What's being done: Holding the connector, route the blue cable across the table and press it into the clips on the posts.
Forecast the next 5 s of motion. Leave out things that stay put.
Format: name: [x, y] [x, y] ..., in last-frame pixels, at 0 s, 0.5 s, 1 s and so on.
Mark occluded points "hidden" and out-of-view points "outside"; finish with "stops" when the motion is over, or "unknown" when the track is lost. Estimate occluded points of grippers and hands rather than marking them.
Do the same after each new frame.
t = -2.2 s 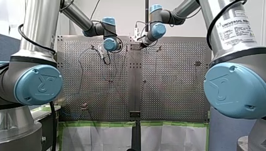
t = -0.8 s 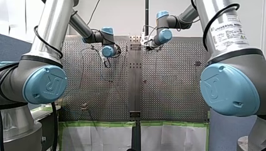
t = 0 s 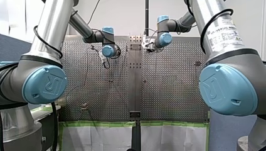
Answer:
robot's left gripper: [119, 51] [118, 53] [120, 50] [124, 39] [130, 42] [134, 41] [137, 46] [138, 50] [137, 46] [138, 47] [136, 52]

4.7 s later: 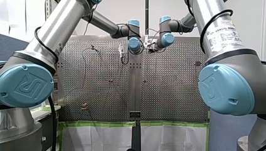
thin blue cable with connector: [92, 66] [94, 66] [96, 66] [98, 67] [101, 68] [104, 69] [105, 70] [107, 70] [107, 70] stops
robot's left gripper: [137, 49] [136, 55] [134, 62] [136, 69] [137, 80] [142, 79] [142, 83] [143, 81] [141, 83] [137, 82] [137, 83]
robot's right gripper: [150, 50] [149, 53] [150, 59] [151, 68] [153, 76] [156, 77] [157, 84] [158, 81] [162, 79] [163, 80] [164, 82]

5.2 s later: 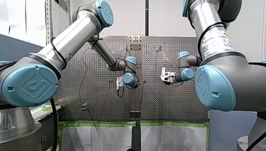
robot's left gripper: [136, 83] [136, 80] [143, 77] [156, 77] [162, 84] [162, 80] [162, 77] [159, 80] [154, 81] stops
robot's right gripper: [165, 82] [168, 80] [168, 81] [170, 80] [170, 79] stops

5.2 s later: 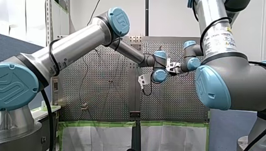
thin blue cable with connector: [112, 69] [114, 69] [116, 68] [118, 67] stops
robot's left gripper: [154, 77] [156, 71] [156, 63] [158, 60] [158, 53] [155, 51] [153, 50] [154, 54] [154, 55] [156, 57] [157, 51]
robot's right gripper: [170, 73] [169, 64] [169, 57] [169, 49] [169, 47] [169, 46] [169, 45] [169, 46] [169, 47] [171, 48] [173, 48]

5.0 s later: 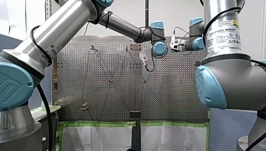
robot's left gripper: [157, 51] [161, 45] [161, 45] [161, 52] [159, 58] [156, 64] [153, 70] [147, 79] [141, 86] [133, 85] [129, 85]

